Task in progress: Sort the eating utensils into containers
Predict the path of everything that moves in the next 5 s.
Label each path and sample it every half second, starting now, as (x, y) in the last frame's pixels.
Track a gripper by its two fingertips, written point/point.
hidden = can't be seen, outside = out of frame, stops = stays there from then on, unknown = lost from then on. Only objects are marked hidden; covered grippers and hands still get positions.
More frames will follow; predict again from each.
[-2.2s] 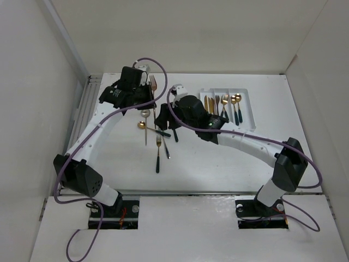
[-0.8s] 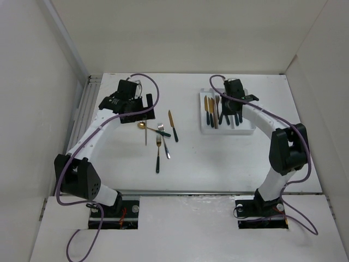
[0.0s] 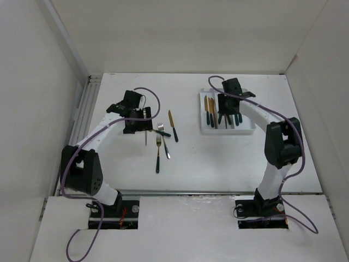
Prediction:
silver spoon: (146, 127) (146, 127) (146, 127) (148, 125) (155, 112) (161, 102) (162, 102) (208, 90) (238, 104) (245, 110) (244, 111)
robot's left gripper: (135, 132)/(150, 130) (141, 131)/(147, 131) (146, 129)/(149, 129) (148, 129)/(149, 129) (156, 107)/(157, 106) (161, 110)/(162, 110) (161, 110)/(163, 110) (147, 105)/(165, 102) (138, 107)/(157, 103) stops
robot's right gripper: (223, 113)/(234, 112) (221, 107)/(233, 107) (222, 109)/(234, 108) (223, 106)/(232, 106) (173, 123)/(182, 119) (155, 119)/(161, 118) (159, 119)/(159, 119) (214, 102)/(214, 102) (250, 116)/(250, 116) (244, 116)/(253, 115) (228, 99)/(229, 99)

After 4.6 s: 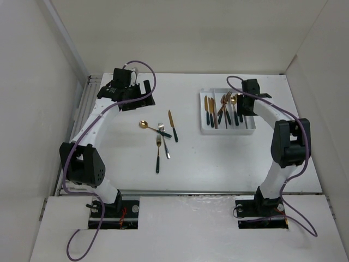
gold knife with green handle: (173, 126) (173, 126) (173, 126) (173, 126) (173, 126) (173, 126) (173, 126) (174, 124) (176, 122) (188, 113) (201, 111)
robot's left gripper: (136, 107)/(155, 103) (137, 107)/(155, 103) (137, 109)/(155, 105) (135, 109)/(153, 105) (135, 109)/(153, 105) (136, 110)/(154, 105) (127, 109)/(146, 103) (125, 109)/(143, 103) stops
robot's right gripper: (242, 115)/(253, 114) (223, 101)/(226, 102) (220, 106)/(224, 107) (222, 107)/(222, 107) (222, 107)/(222, 107) (220, 112)/(227, 112) (173, 124)/(178, 122) (173, 132)/(177, 131) (174, 131)/(174, 131) (210, 96)/(210, 96) (206, 111)/(213, 110)

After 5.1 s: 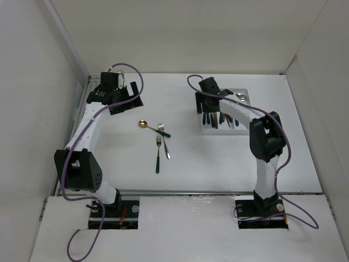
gold fork with green handle: (158, 154) (158, 154) (157, 153) (156, 152) hidden (223, 106) (224, 108) stops
gold spoon with green handle: (154, 129) (154, 129) (154, 129) (154, 129) (154, 129) (154, 129) (154, 129) (154, 129) (154, 129) (156, 130) (215, 104)
robot's left gripper: (124, 110)/(142, 104) (121, 109)/(139, 103) (111, 108)/(130, 101) (110, 107)/(129, 100) (110, 107)/(129, 99) (109, 107)/(128, 99) (110, 107)/(129, 99) (108, 107)/(127, 99) stops
robot's right gripper: (201, 111)/(213, 110) (159, 135)/(166, 131) (156, 165)/(163, 162) (161, 160)/(161, 159) (202, 102)/(202, 102) (222, 109)/(222, 109) (217, 112)/(229, 111) (161, 118)/(168, 113) (157, 134)/(162, 130) (160, 135)/(160, 135) (197, 97)/(197, 97)

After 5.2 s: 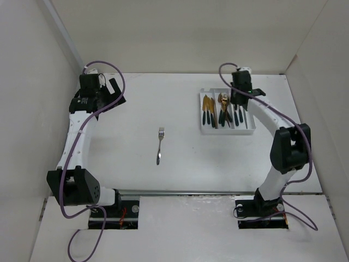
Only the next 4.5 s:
gold spoon with green handle: (237, 94) (241, 106) (242, 110) stops
silver fork: (160, 146) (160, 146) (160, 146) (160, 145) (164, 138) (168, 132) (227, 103) (227, 112) stops
robot's left gripper: (105, 108)/(124, 99) (104, 109)/(123, 100) (104, 109)/(123, 100) (104, 108)/(123, 99) (102, 108)/(121, 99) (102, 108)/(121, 99) (104, 110)/(122, 101) (105, 111)/(124, 102) (119, 114)/(138, 111) (121, 128)/(140, 130)
robot's right gripper: (235, 99)/(236, 99) (242, 112)/(244, 112) (219, 97)/(233, 97) (153, 160)/(167, 154) (154, 149)/(160, 148) (167, 136)/(167, 136) (227, 97)/(227, 97) (218, 110)/(233, 108) (280, 83)/(300, 95) (281, 120)/(299, 134)

